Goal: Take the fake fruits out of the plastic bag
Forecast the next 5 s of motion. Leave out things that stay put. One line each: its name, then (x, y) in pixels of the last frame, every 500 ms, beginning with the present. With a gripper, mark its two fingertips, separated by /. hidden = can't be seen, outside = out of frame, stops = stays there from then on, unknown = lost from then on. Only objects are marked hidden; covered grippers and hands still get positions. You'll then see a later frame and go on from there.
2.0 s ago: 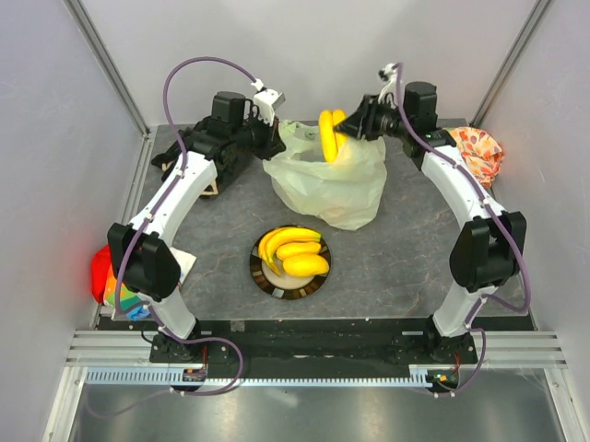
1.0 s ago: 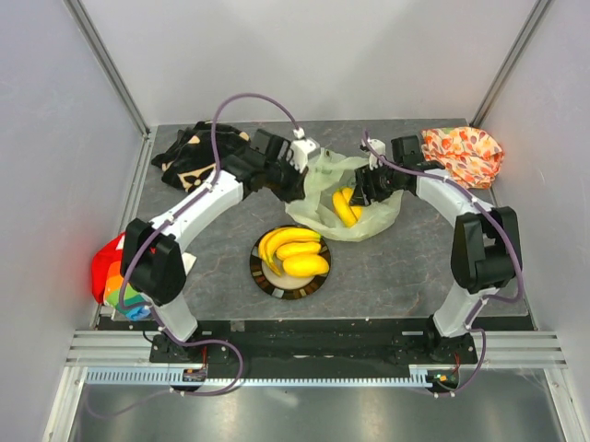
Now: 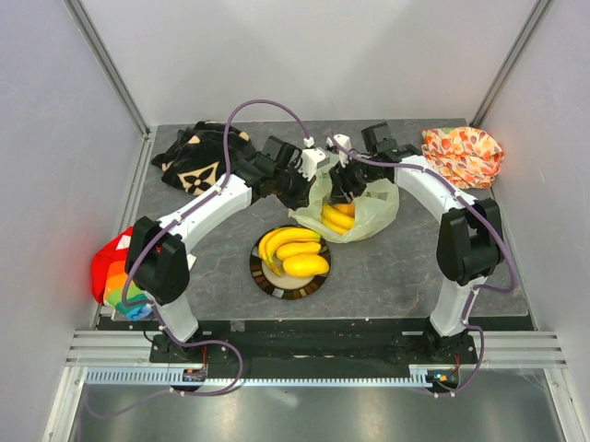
pale green plastic bag: (347, 200) (343, 198) (345, 194) (350, 184) (350, 186) (347, 191) stops
pair of yellow bananas: (337, 219) (337, 220) (340, 205) (346, 164) (331, 149) (306, 183) (286, 282) (280, 279) (283, 280) (287, 280) (288, 279)
robot's left gripper: (307, 204)/(307, 204) (302, 205)/(302, 205) (304, 204)/(304, 204) (306, 164)/(306, 164) (293, 149)/(315, 163) (204, 154)/(235, 174) (187, 187)/(217, 200) (188, 188)/(218, 202) (191, 189)/(219, 202) (192, 189)/(220, 202) (195, 187)/(222, 199)
robot's right gripper: (329, 203)/(336, 193) (335, 221)/(342, 210) (335, 220)/(339, 212) (346, 166)/(353, 159) (346, 134)/(355, 127) (294, 219)/(297, 206) (286, 290)/(283, 277) (274, 286)/(273, 273) (276, 287)/(276, 275) (279, 285)/(280, 273) (284, 287)/(286, 260)

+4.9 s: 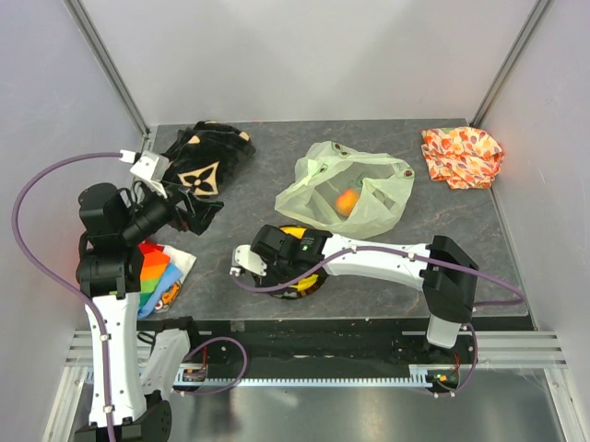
pale green plastic bag: (347, 191) (347, 191) (347, 191) (349, 198) (349, 199) (349, 198) (350, 196) (353, 188) (347, 180) (340, 171) (339, 170)
orange-red peach: (348, 203) (348, 203) (348, 203) (355, 209) (354, 210) (354, 211) (352, 205) (346, 186) (320, 212) (291, 243) (281, 254)
robot's left gripper: (194, 188)/(221, 200) (230, 168)/(250, 177) (284, 179)/(303, 191) (305, 200)/(305, 200) (302, 207)/(302, 207) (304, 194)/(304, 194) (304, 195)/(304, 195) (307, 171)/(307, 171) (280, 146)/(304, 160) (221, 146)/(250, 164) (204, 168)/(232, 184)
robot's right gripper: (283, 289)/(284, 262) (301, 201)/(310, 181) (340, 192)/(350, 182) (366, 240)/(376, 229) (350, 209)/(365, 195) (341, 212)/(362, 195) (346, 211)/(359, 200) (342, 189)/(358, 173) (325, 200)/(335, 178) (293, 251)/(294, 229) (282, 263)/(281, 240)

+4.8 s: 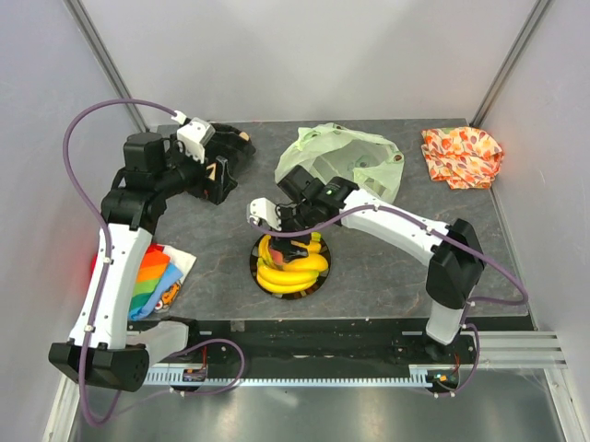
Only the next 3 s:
robot's left gripper: (208, 166)/(236, 182) (206, 169)/(233, 185) (207, 169)/(233, 184) (210, 169)/(235, 184) (214, 175)/(238, 189) (202, 187)/(230, 193) (198, 201)/(226, 202)
robot's right gripper: (285, 259)/(283, 236) (282, 263)/(282, 241) (283, 264)/(283, 240) (283, 264)/(284, 240) (280, 246)/(285, 217) (387, 158)/(422, 146) (389, 182)/(423, 176)

